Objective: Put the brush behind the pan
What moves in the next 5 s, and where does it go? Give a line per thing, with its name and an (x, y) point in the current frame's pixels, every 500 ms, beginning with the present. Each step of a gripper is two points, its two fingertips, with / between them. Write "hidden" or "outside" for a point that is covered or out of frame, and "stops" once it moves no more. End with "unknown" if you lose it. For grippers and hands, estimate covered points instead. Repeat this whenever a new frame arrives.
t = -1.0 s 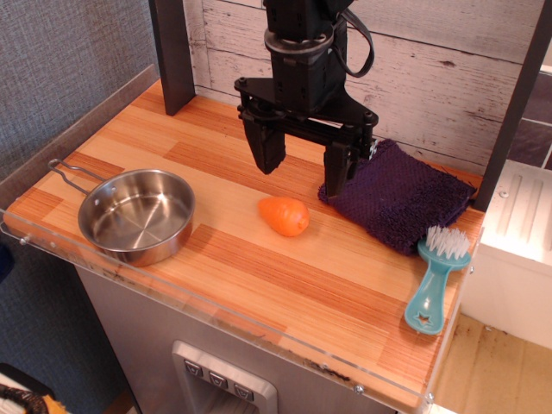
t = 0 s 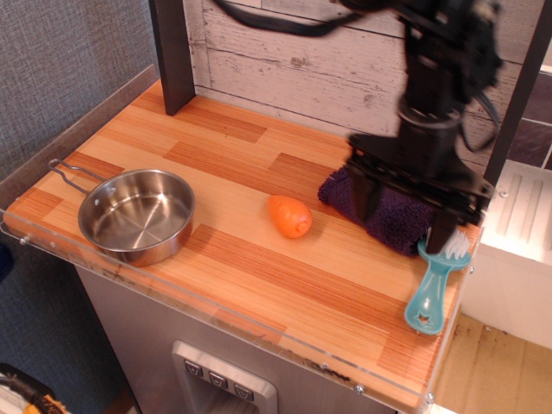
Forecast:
teal brush with white bristles: (437, 278) (435, 278) (430, 298) (426, 299) (424, 300) (424, 300) (422, 289) (423, 271) (414, 273) (342, 225) (271, 176)
black robot gripper: (363, 221)/(435, 251) (369, 230)/(436, 259) (367, 248)/(433, 280) (366, 253)/(435, 287) (362, 263)/(432, 299) (356, 281)/(426, 319) (373, 291)/(432, 322) (393, 284)/(436, 304) (389, 293)/(426, 310) (318, 240)/(351, 255) (248, 187)/(276, 199)

